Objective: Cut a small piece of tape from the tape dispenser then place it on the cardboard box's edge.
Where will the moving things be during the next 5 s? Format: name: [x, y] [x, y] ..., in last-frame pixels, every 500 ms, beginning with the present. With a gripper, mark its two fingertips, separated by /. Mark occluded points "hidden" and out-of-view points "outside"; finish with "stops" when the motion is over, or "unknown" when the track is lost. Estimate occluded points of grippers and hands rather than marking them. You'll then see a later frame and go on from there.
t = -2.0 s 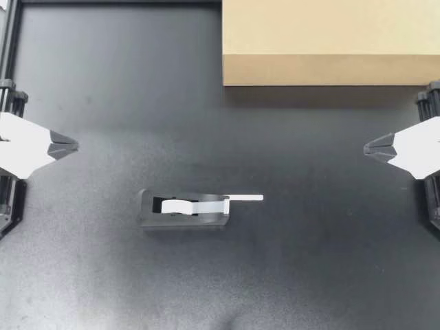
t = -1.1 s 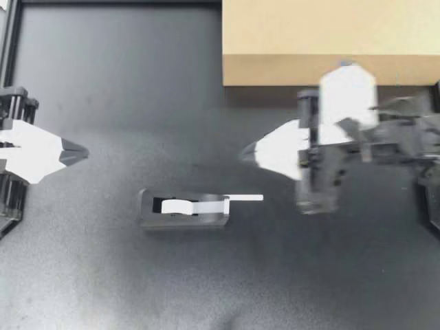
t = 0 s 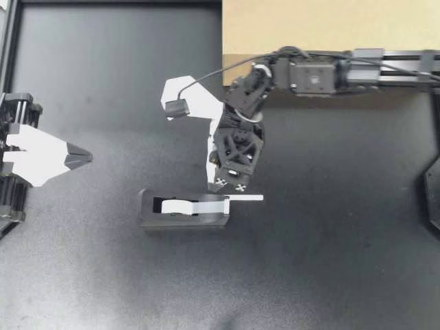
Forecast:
small piece of translucent white tape: [214, 207] [214, 207] [214, 207] [214, 207] [214, 207] [217, 207] [231, 207] [238, 205] [245, 203] [238, 184] [222, 155]
robot's left gripper: [79, 159]/[79, 159] [81, 161]/[81, 161] [81, 161]/[81, 161] [81, 162]/[81, 162] [81, 162]/[81, 162] [82, 162]/[82, 162] [82, 163]/[82, 163] [82, 163]/[82, 163] [82, 163]/[82, 163] [97, 168]/[97, 168] [145, 157]/[145, 164]
robot's right gripper: [213, 190]/[214, 184] [210, 203]/[212, 187] [213, 209]/[216, 195] [214, 211]/[218, 197] [214, 208]/[215, 203] [210, 204]/[211, 203] [227, 204]/[227, 203] [238, 204]/[238, 203] [241, 203]/[241, 202] [240, 185]/[240, 184] [227, 144]/[227, 143]

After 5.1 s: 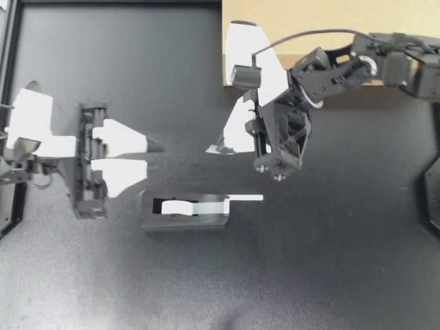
small piece of translucent white tape: [219, 149] [213, 152] [207, 155] [206, 154] [206, 142] [213, 83] [223, 49] stops
robot's left gripper: [152, 151]/[153, 169] [179, 141]/[181, 172] [188, 141]/[189, 171] [191, 155]/[191, 157] [191, 156]/[191, 156] [197, 104]/[197, 104] [212, 50]/[212, 50] [215, 44]/[215, 44] [215, 46]/[216, 46] [213, 50]/[213, 50] [208, 54]/[214, 53]
robot's right gripper: [224, 148]/[224, 146] [215, 153]/[215, 151] [211, 154]/[211, 152] [211, 153]/[211, 151] [210, 165]/[210, 138] [237, 113]/[242, 85] [254, 46]/[258, 37] [239, 41]/[239, 40] [234, 48]/[235, 47] [229, 48]/[230, 47] [229, 40]/[229, 39]

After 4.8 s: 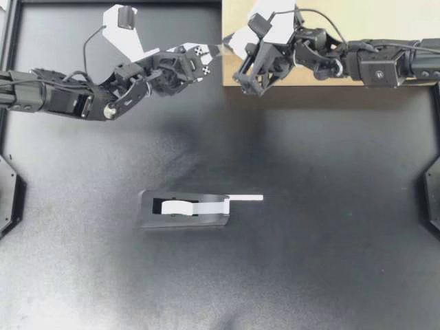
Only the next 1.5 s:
robot's left gripper: [212, 52]/[212, 52] [199, 56]/[213, 54] [197, 90]/[206, 105] [196, 135]/[198, 145]
robot's right gripper: [229, 41]/[229, 40] [226, 32]/[226, 31] [227, 86]/[228, 85] [256, 140]/[256, 138]

